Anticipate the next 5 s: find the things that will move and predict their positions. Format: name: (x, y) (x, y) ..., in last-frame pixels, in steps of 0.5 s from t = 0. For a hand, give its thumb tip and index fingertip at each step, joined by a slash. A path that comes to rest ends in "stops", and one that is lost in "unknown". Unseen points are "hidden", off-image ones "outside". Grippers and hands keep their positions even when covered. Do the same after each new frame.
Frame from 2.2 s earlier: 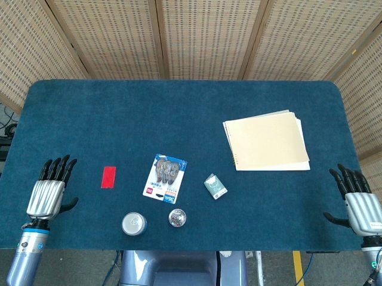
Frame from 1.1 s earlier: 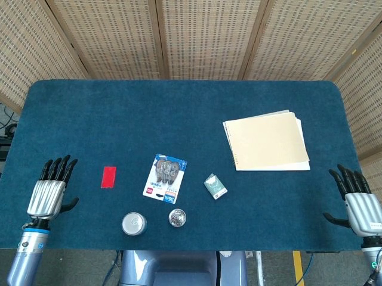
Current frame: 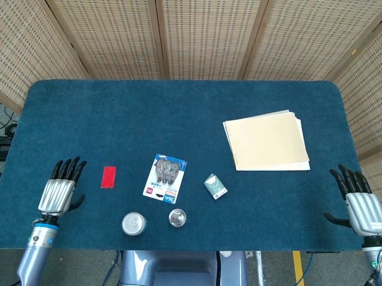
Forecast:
left robot hand: (84, 195)/(85, 161) (93, 194)/(96, 161) (95, 192)/(100, 160) (99, 190)/(104, 159) (102, 189)/(108, 159) (106, 187)/(112, 159) (108, 185)/(115, 156) (109, 182)/(116, 151) (110, 179)/(115, 149) (109, 178)/(114, 149) (108, 183)/(112, 162)

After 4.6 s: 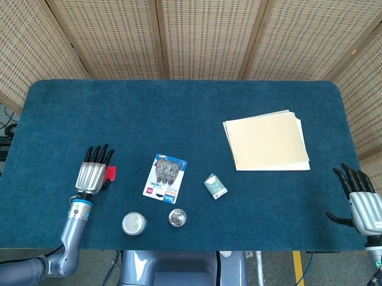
red tape strip: (109, 175) (109, 175) (109, 175) (109, 175) (109, 175) (109, 175) (109, 175) (109, 173) (108, 171) (104, 165) (104, 157)
left robot hand: (109, 179)/(113, 150) (108, 184)/(112, 166) (107, 185)/(110, 172) (108, 184)/(111, 173) (109, 183)/(111, 174) (110, 181)/(111, 177) (109, 181)/(110, 179) (106, 179)/(106, 176) (103, 171)/(103, 169) (97, 163)/(97, 161) (96, 157)/(96, 155)

